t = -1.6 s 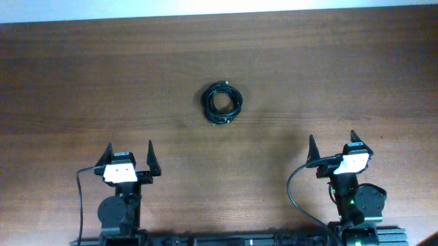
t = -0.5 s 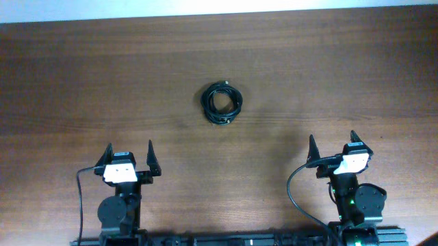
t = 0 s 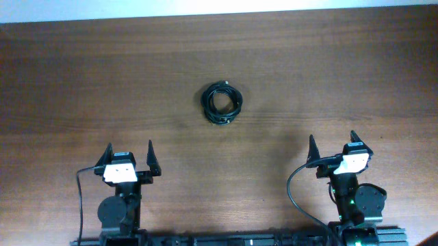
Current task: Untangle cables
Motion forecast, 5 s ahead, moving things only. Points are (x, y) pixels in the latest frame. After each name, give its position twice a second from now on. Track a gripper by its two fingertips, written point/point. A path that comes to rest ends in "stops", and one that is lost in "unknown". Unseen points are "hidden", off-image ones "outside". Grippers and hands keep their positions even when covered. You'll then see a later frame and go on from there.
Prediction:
short black cable: (222, 103) (222, 103) (222, 103) (222, 103) (222, 103) (222, 103) (222, 103) (222, 102) (223, 101) (221, 101) (219, 117)
long thick black cable: (222, 103) (222, 103) (222, 103) (222, 103) (222, 103) (222, 103) (222, 103) (223, 103) (224, 103) (220, 105) (214, 119)
thin black cable: (222, 103) (222, 103) (222, 103) (222, 103) (222, 103) (222, 103) (222, 103) (222, 103) (223, 103) (221, 103) (215, 119)
left gripper: (110, 143)/(150, 140) (112, 137)/(154, 140) (113, 131)/(159, 139) (115, 125)/(164, 139) (144, 120)/(178, 124) (172, 115)/(193, 109) (201, 111)/(207, 94) (203, 105)/(209, 94) (205, 100)/(210, 94) (207, 96)/(211, 92) (204, 91)/(210, 87)
right gripper: (311, 135)/(352, 131) (303, 143)/(341, 130) (295, 151)/(329, 130) (287, 159)/(317, 129) (266, 150)/(287, 125) (246, 141)/(258, 121) (225, 132)/(229, 118) (234, 119)/(237, 107) (243, 106)/(245, 97) (261, 76)/(264, 68) (276, 70)/(281, 53)

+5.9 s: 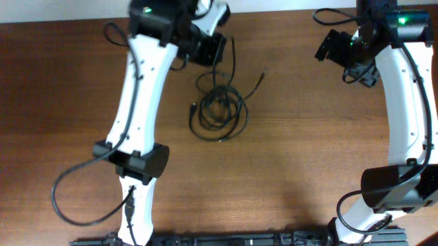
short black cable: (226, 85) (187, 40) (133, 34) (79, 28) (70, 51) (88, 63) (88, 63) (88, 63) (88, 62) (86, 54) (86, 52)
long thick black cable: (218, 114) (228, 97) stops
thin black cable: (221, 111) (229, 89) (230, 92) (231, 95) stops
left gripper: (215, 65)/(220, 60) outside outside outside outside (86, 39)/(95, 30) (96, 51)/(106, 40) (99, 45)/(109, 37) (120, 57)/(127, 54) (115, 41)/(121, 35) (131, 33)/(140, 22)

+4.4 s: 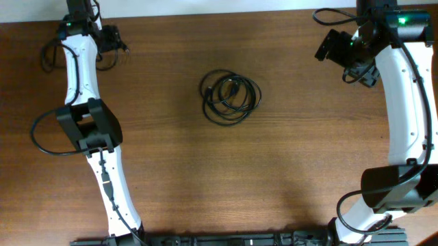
long thick black cable: (229, 98) (229, 98) (229, 98) (229, 98) (229, 98) (233, 100) (195, 63) (192, 59) (101, 65) (77, 79) (76, 96)
thin black cable: (231, 96) (231, 96) (231, 96) (231, 96) (231, 96) (237, 91) (199, 81) (213, 67) (216, 64) stops
left gripper: (118, 49)/(123, 44) (107, 20)/(115, 10) (221, 89)/(232, 75) (250, 106)/(262, 89) (245, 109)/(255, 97) (239, 78)/(247, 72) (174, 19)/(180, 12) outside outside (49, 30)/(60, 18) (40, 59)/(46, 51)

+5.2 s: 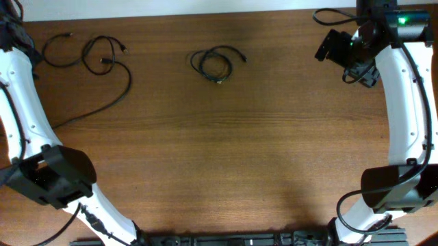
long thick black cable: (75, 103) (74, 107) (74, 113) (72, 116) (69, 116) (67, 116) (63, 117) (39, 113) (39, 117) (39, 119) (36, 116)
left gripper: (36, 71)/(40, 64) (55, 102)/(60, 91) (73, 104)/(84, 93) (88, 87)/(96, 77) (130, 82)/(135, 74) (125, 89)/(132, 83) (114, 93)/(122, 85) (66, 79)/(72, 69) (65, 99)/(72, 89) (63, 112)/(70, 102) (47, 106)/(54, 95)

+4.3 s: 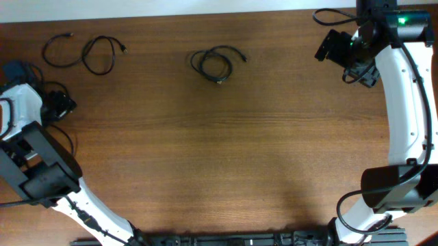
long thick black cable: (40, 120) (37, 117) (34, 114) stops
thin black cable: (216, 64) (216, 64) (216, 64) (216, 64) (216, 64) (218, 41) (221, 28) (222, 54) (224, 81) (215, 70) (169, 75)
left gripper: (68, 113)/(75, 105) (52, 108)/(59, 97) (36, 102)/(43, 90) (110, 81)/(114, 67) (198, 70)/(203, 60) (204, 58)/(211, 53) (200, 45)/(206, 37) (198, 63)/(205, 49) (195, 81)/(203, 60) (174, 68)/(178, 57) (136, 63)/(140, 54)
right gripper: (316, 58)/(322, 60) (316, 58)/(322, 60) (316, 58)/(322, 60) (316, 58)/(322, 60) (316, 58)/(322, 60) (316, 58)/(322, 60) (306, 60)/(312, 63) (280, 64)/(287, 69) (255, 69)/(261, 74) (247, 73)/(252, 83) (263, 63)/(266, 76)

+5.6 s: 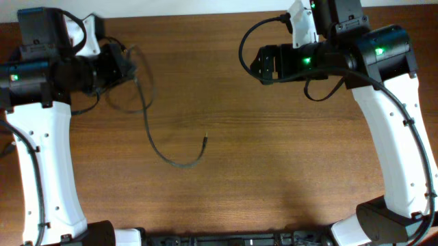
thin black cable: (151, 115) (108, 123) (117, 124) (120, 123) (112, 123) (111, 125) (111, 126) (110, 127) stops
left gripper: (133, 77)/(136, 68) (75, 85)/(80, 74) (80, 85)/(86, 76) (91, 91)/(94, 81) (74, 97)/(75, 85) (70, 108)/(74, 93) (74, 120)/(80, 102) (73, 117)/(80, 100) (66, 114)/(73, 97) (72, 118)/(80, 103) (74, 105)/(83, 92)

